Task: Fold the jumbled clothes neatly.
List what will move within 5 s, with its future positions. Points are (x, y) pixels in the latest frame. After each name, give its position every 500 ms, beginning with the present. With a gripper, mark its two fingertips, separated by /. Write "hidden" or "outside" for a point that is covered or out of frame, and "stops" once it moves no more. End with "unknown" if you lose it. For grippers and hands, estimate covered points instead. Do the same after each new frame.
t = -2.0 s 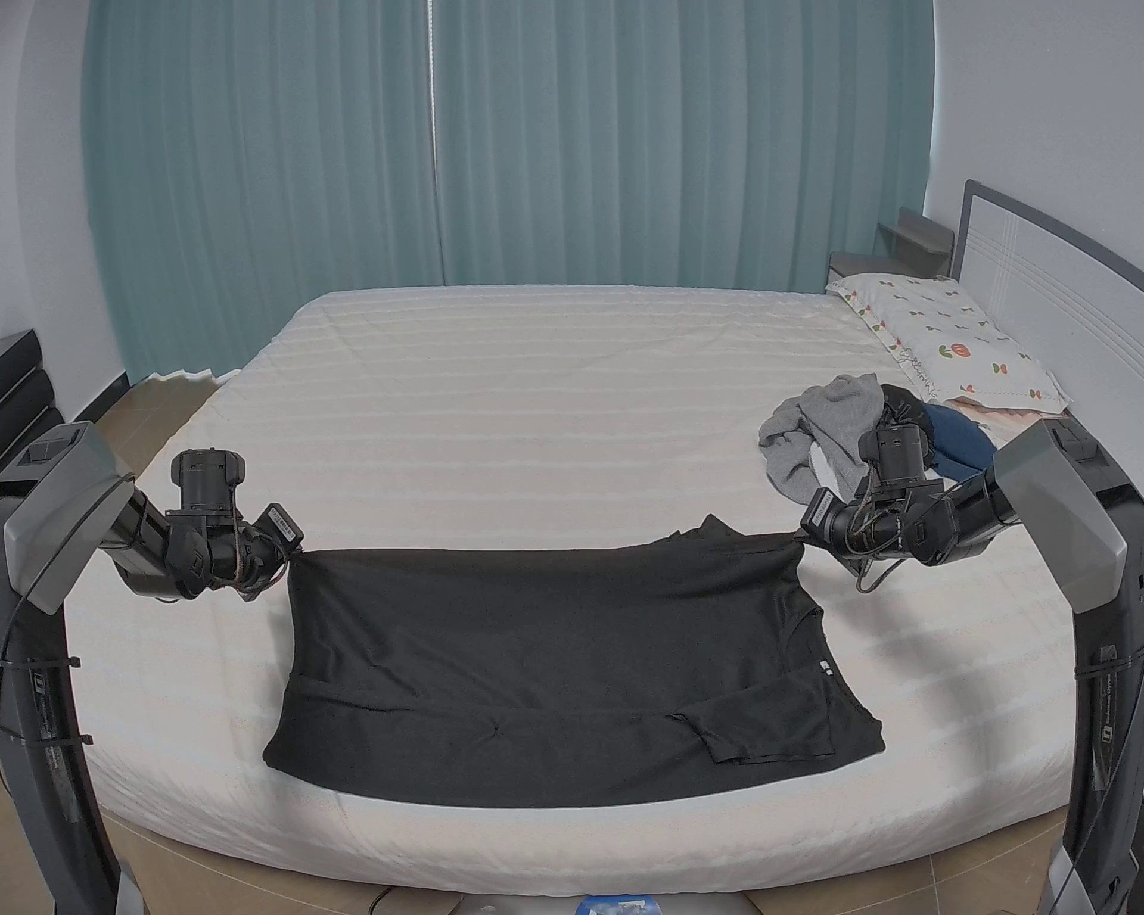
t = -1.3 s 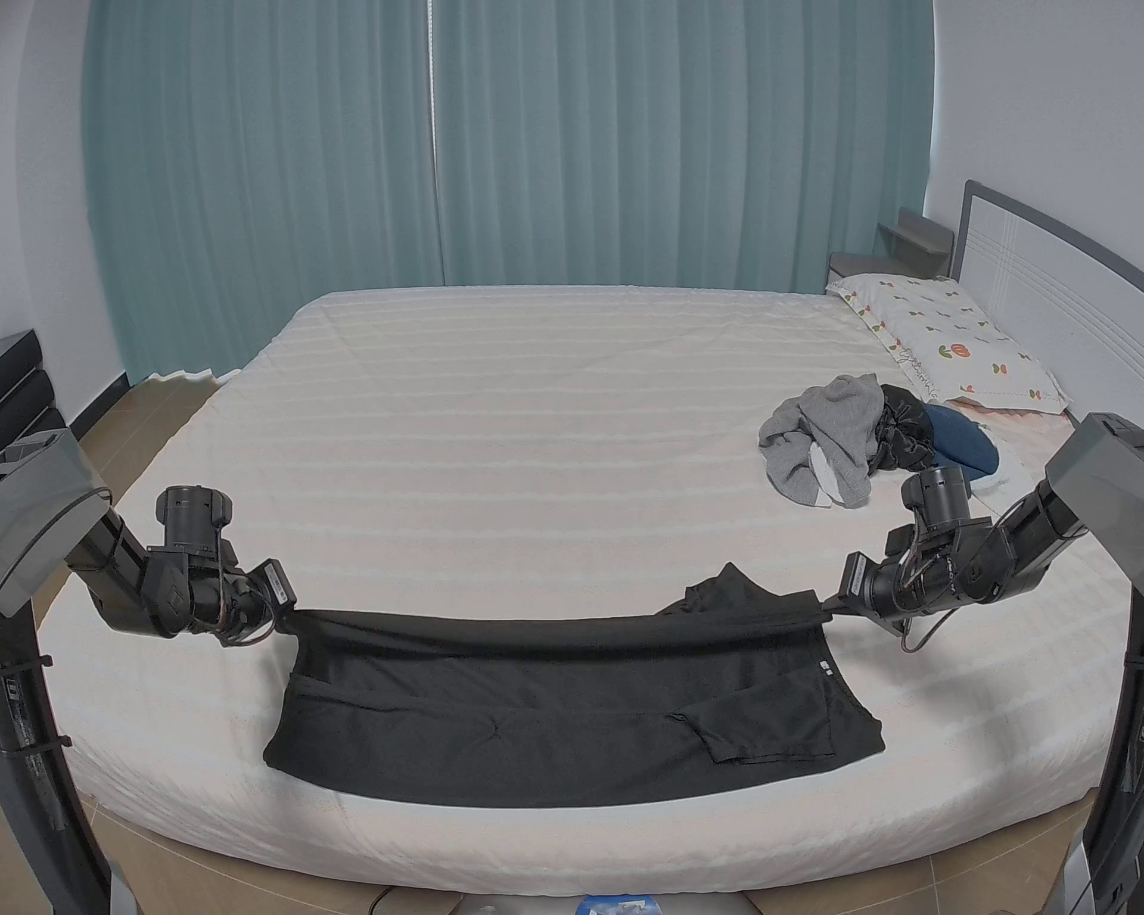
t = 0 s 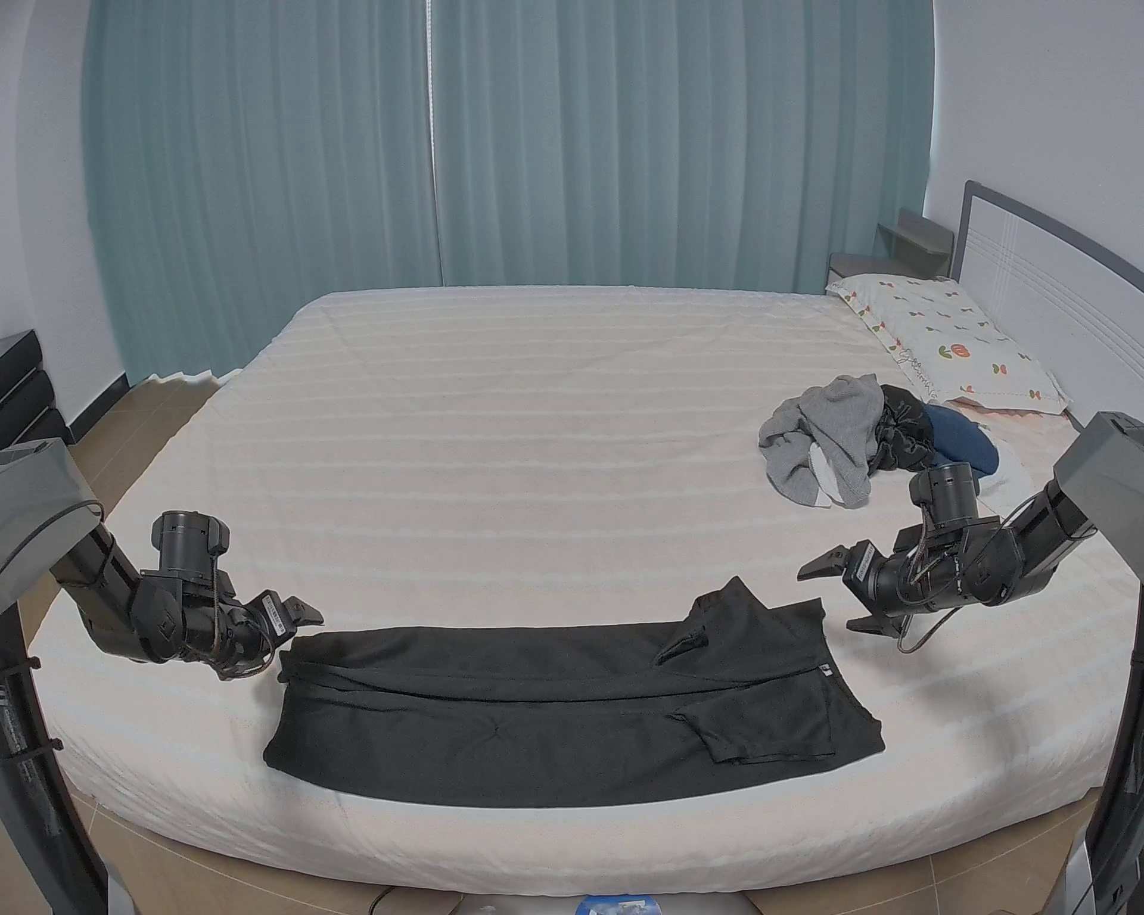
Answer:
black T-shirt: (576, 706) (576, 706) (576, 706) (574, 704) (574, 704) (572, 703) (565, 671) (569, 687) (573, 699) stops
robot's left gripper: (264, 658)/(320, 618) (273, 676)/(326, 632) (289, 651)/(292, 648) (283, 623)/(286, 620) (284, 617)/(286, 614) (283, 616)/(286, 612) (281, 536)/(283, 532) (279, 585)/(282, 582) (284, 666)/(287, 665) (259, 690)/(317, 663) (267, 644)/(320, 603)
robot's right gripper: (805, 563)/(850, 615) (806, 566)/(847, 625) (798, 582)/(844, 641) (788, 589)/(833, 653) (773, 607)/(821, 667) (796, 626)/(799, 629) (801, 517)/(803, 520) (804, 570)/(806, 573) (798, 640)/(801, 642) (773, 609)/(826, 656) (786, 564)/(830, 625)

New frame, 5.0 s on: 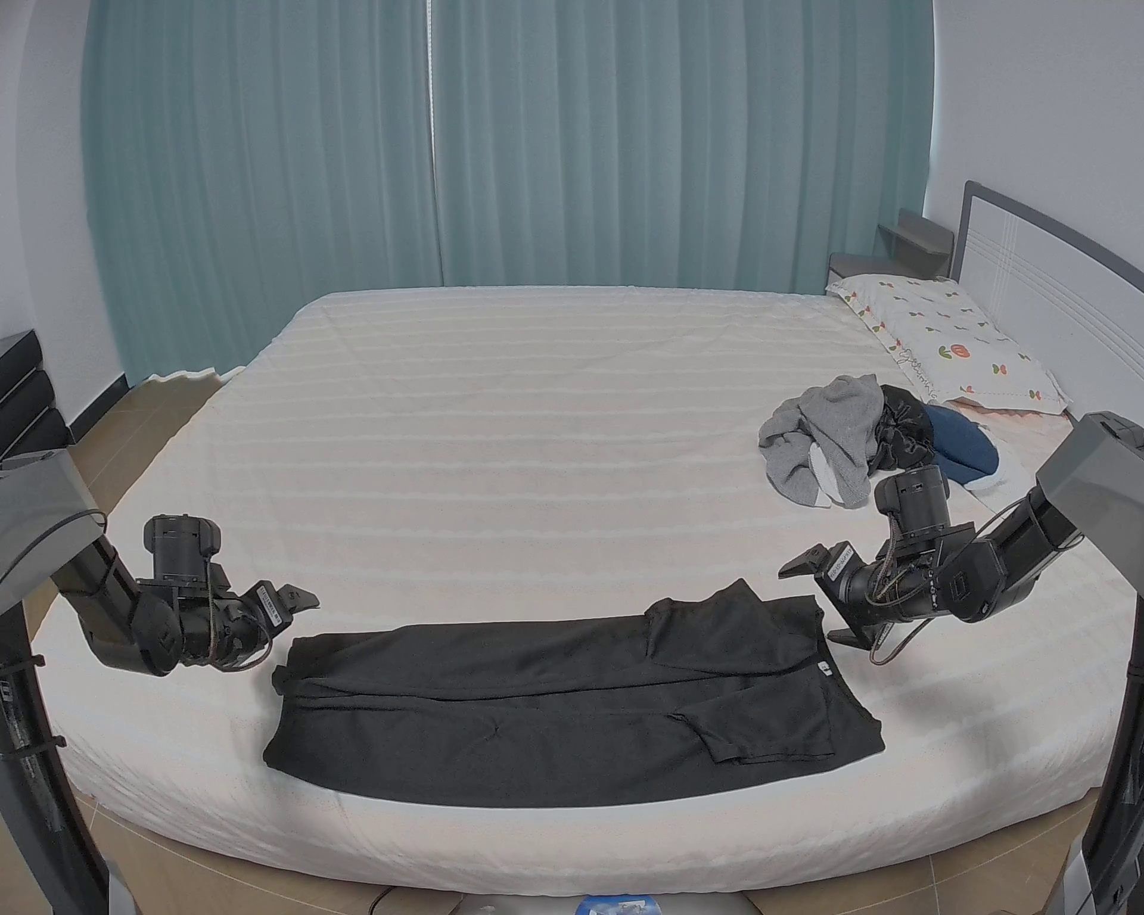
robot's left gripper: (267, 644)/(320, 603) (311, 629)/(315, 625) (295, 618)/(297, 615) (289, 626)/(292, 623) (290, 629)/(292, 626) (286, 637)/(298, 623) (264, 655)/(304, 603) (261, 656)/(298, 602) stops
robot's right gripper: (786, 564)/(830, 625) (792, 556)/(829, 619) (790, 554)/(824, 615) (787, 555)/(821, 616) (811, 580)/(813, 583) (812, 575)/(822, 593) (795, 558)/(836, 608) (743, 594)/(798, 617) (758, 618)/(779, 624) (785, 638)/(788, 639) (775, 628)/(810, 642)

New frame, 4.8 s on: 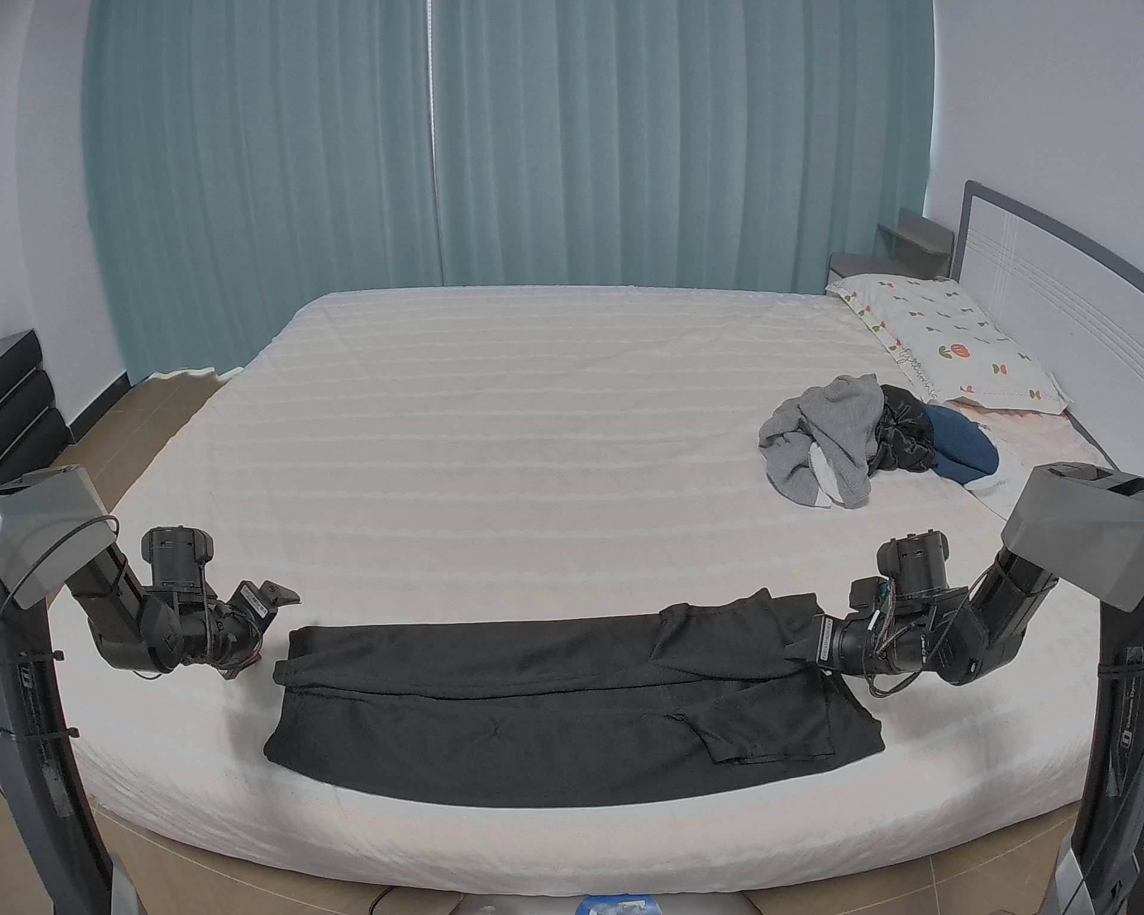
black T-shirt: (574, 702) (574, 702) (574, 702) (572, 701) (570, 699) (570, 701) (570, 683) stops
robot's left gripper: (258, 654)/(295, 599) (265, 672)/(307, 616) (286, 647)/(330, 600) (292, 617)/(295, 614) (290, 614)/(293, 609) (267, 653)/(307, 600) (263, 680)/(304, 625) (269, 707)/(313, 655) (289, 718)/(292, 715) (273, 732)/(285, 724) (242, 699)/(293, 658)
robot's right gripper: (788, 643)/(792, 644) (779, 593)/(824, 638) (797, 583)/(834, 642) (804, 583)/(840, 643) (805, 585)/(841, 644) stops

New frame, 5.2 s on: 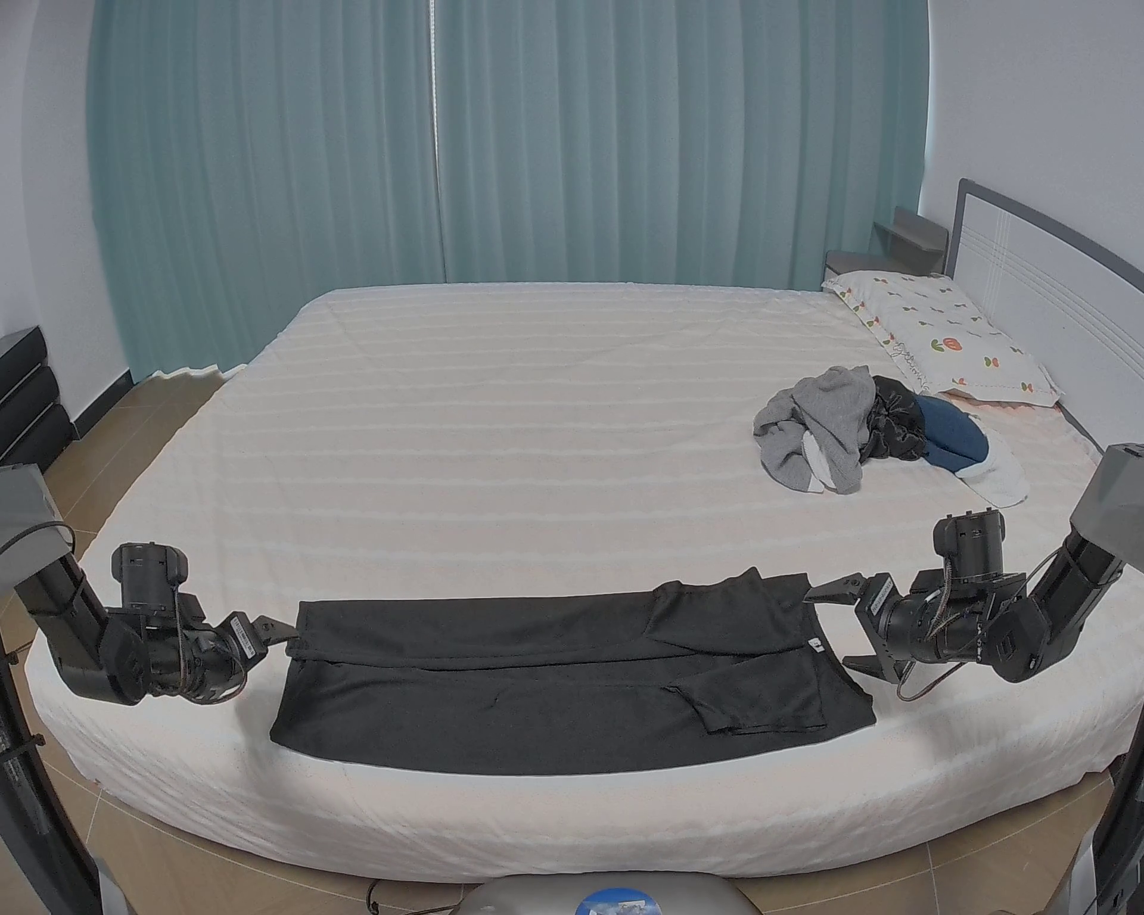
robot's left gripper: (247, 671)/(297, 630) (280, 661)/(336, 633) (307, 665)/(333, 653) (308, 653)/(312, 651) (307, 650)/(311, 648) (287, 657)/(343, 629) (296, 656)/(353, 629) (309, 662)/(351, 644) (324, 653)/(329, 651) stops

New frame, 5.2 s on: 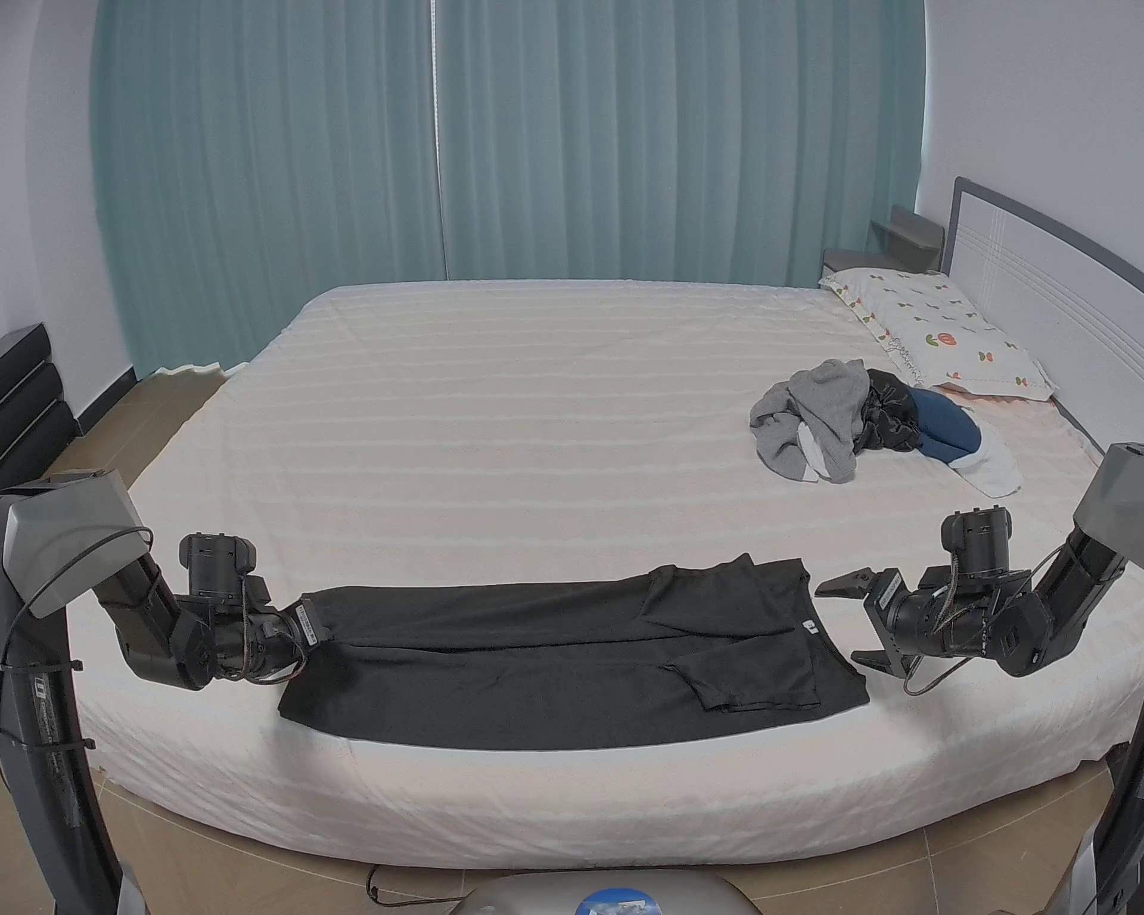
black T-shirt: (570, 658) (560, 652) (551, 647) (509, 645) (469, 643) (434, 645) (431, 654) (432, 654) stops
robot's left gripper: (324, 637)/(328, 635) (328, 622)/(332, 620) (342, 606)/(346, 603) (373, 590)/(378, 587) (434, 572)/(440, 570) (483, 577)/(492, 574) (473, 591)/(547, 544) (488, 571)/(556, 513) (543, 585)/(609, 526) (529, 608)/(593, 548) (446, 605)/(502, 538)
robot's right gripper: (821, 584)/(855, 646) (822, 584)/(855, 647) (822, 586)/(855, 648) (821, 587)/(855, 649) (819, 587)/(853, 649) (818, 588)/(852, 650) (817, 589)/(851, 651) (817, 590)/(851, 652) (814, 593)/(849, 654) (814, 595)/(849, 656) (803, 598)/(840, 659)

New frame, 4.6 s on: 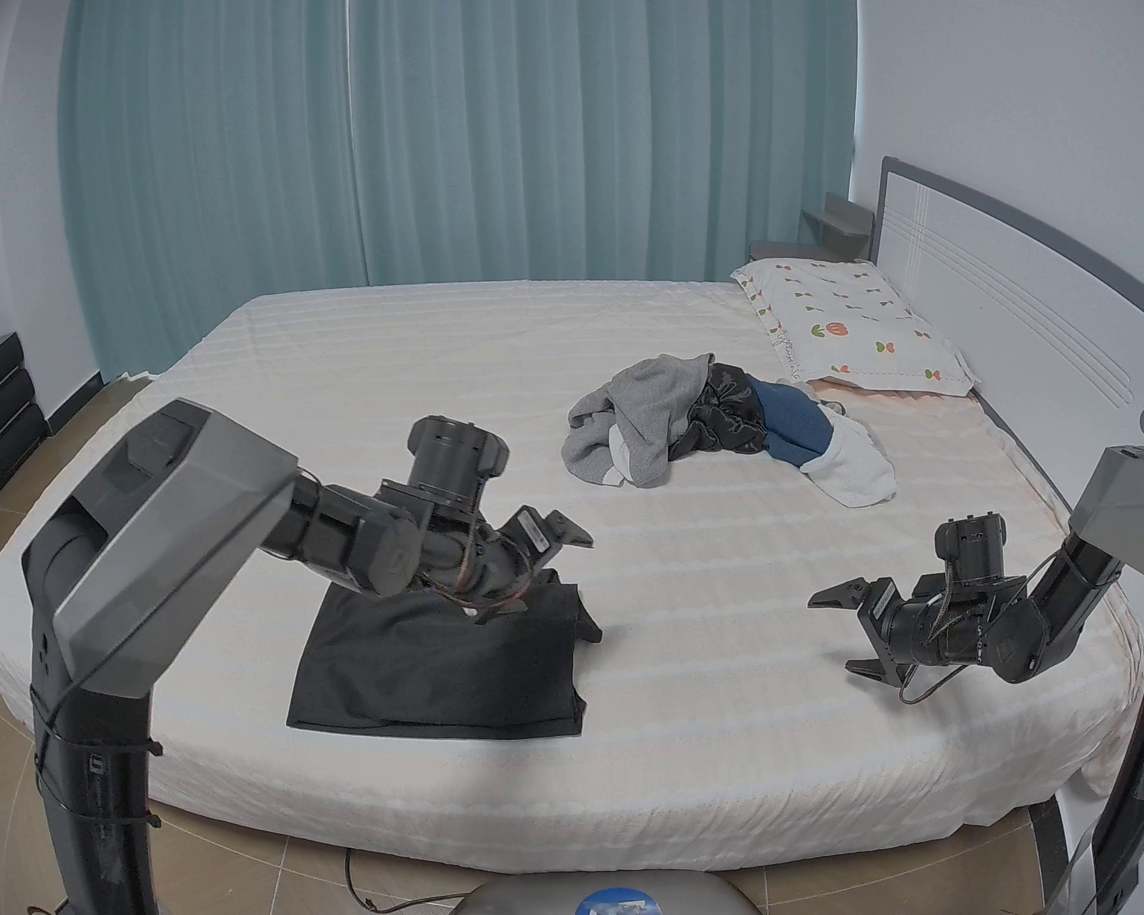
black T-shirt: (438, 656) (441, 656) (465, 657) (532, 662) (556, 670) stops
robot's left gripper: (515, 602)/(578, 540) (423, 614)/(476, 547) (361, 637)/(400, 567) (352, 641)/(390, 572) (378, 629)/(426, 572) (410, 620)/(462, 572) (426, 602)/(429, 599) (417, 603)/(420, 600) (413, 608)/(424, 599) (385, 625)/(432, 573) (362, 631)/(406, 575)
robot's right gripper: (813, 595)/(849, 656) (797, 599)/(835, 659) (751, 589)/(794, 647) (712, 574)/(761, 629) (693, 562)/(742, 614) (667, 565)/(716, 613) (685, 585)/(689, 587) (693, 549)/(696, 551) (679, 556)/(698, 569) (678, 594)/(731, 632) (665, 648)/(722, 682)

